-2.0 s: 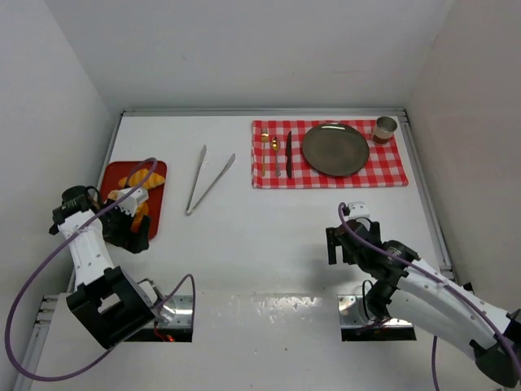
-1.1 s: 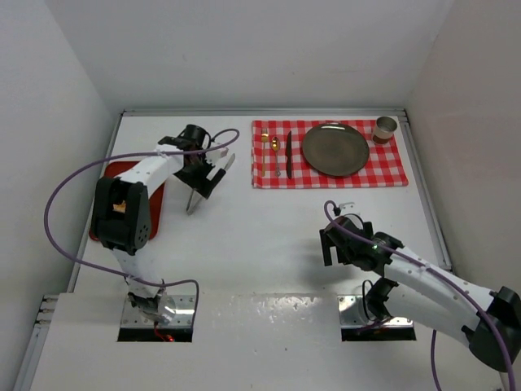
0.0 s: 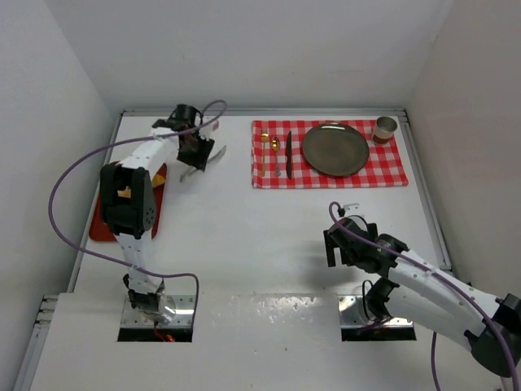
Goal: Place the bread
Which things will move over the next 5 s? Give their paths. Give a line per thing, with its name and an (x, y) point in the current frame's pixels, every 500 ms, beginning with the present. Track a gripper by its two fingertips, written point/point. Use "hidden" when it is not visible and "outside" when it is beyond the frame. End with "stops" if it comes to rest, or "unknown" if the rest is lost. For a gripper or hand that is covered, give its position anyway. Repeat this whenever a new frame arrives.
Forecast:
metal tongs: (199, 160) (147, 137) (98, 198) (99, 209) (99, 211) (101, 217) (101, 216) (103, 217) (99, 211) (100, 191) (196, 133)
round sugared bread: (126, 208) (126, 208) (126, 208) (126, 208) (126, 208) (126, 208) (126, 208) (126, 207) (127, 202) (135, 178) (238, 129)
robot's left gripper: (193, 165)/(203, 169) (146, 135)/(159, 139) (85, 201)/(102, 200) (92, 217)/(107, 213) (84, 214)/(100, 210) (88, 227)/(104, 223) (84, 226)/(102, 222) (88, 230)/(104, 227) (95, 224)/(98, 223) (96, 199)/(100, 199) (194, 126)/(196, 128)

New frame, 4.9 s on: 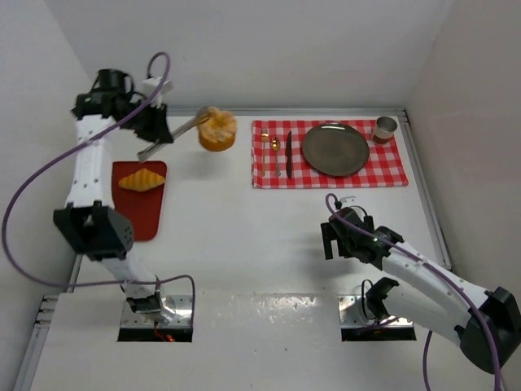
metal tongs: (174, 134) (287, 129) (299, 135) (303, 135) (283, 113) (153, 139) (123, 173) (122, 186) (125, 190) (121, 187) (120, 189)
round sugared bread: (217, 129) (325, 129) (334, 136) stops
robot's left gripper: (170, 138)/(173, 139) (276, 129)/(278, 131) (295, 143)/(297, 145) (293, 137)/(301, 143) (283, 109)/(292, 114) (139, 144)/(151, 147) (107, 181)/(118, 182) (113, 189)/(124, 189) (113, 193)/(127, 194) (105, 184)/(121, 186) (112, 193)/(121, 194)
robot's right gripper: (330, 248)/(359, 244) (337, 256)/(365, 253) (341, 262)/(370, 258) (341, 262)/(370, 257) (341, 261)/(370, 257) (335, 260)/(364, 254) (328, 256)/(356, 251) (330, 261)/(358, 257) stops

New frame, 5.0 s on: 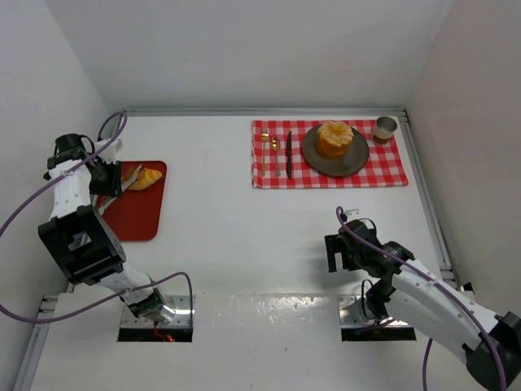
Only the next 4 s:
metal tongs: (120, 189) (125, 176) (170, 152) (272, 148) (310, 159) (318, 157) (310, 151) (252, 124) (217, 177)
striped croissant: (139, 178) (149, 175) (197, 154) (298, 154) (331, 163) (340, 161) (336, 164) stops
robot's left gripper: (112, 193)/(121, 194) (107, 176)/(115, 176) (143, 160)/(149, 162) (274, 149)/(278, 154) (304, 155)/(308, 159) (313, 157)/(317, 160) (311, 147)/(320, 156) (224, 121)/(236, 126) (193, 188)/(209, 190)
robot's right gripper: (330, 261)/(358, 257) (330, 260)/(358, 256) (334, 260)/(362, 256) (342, 263)/(371, 261) stops

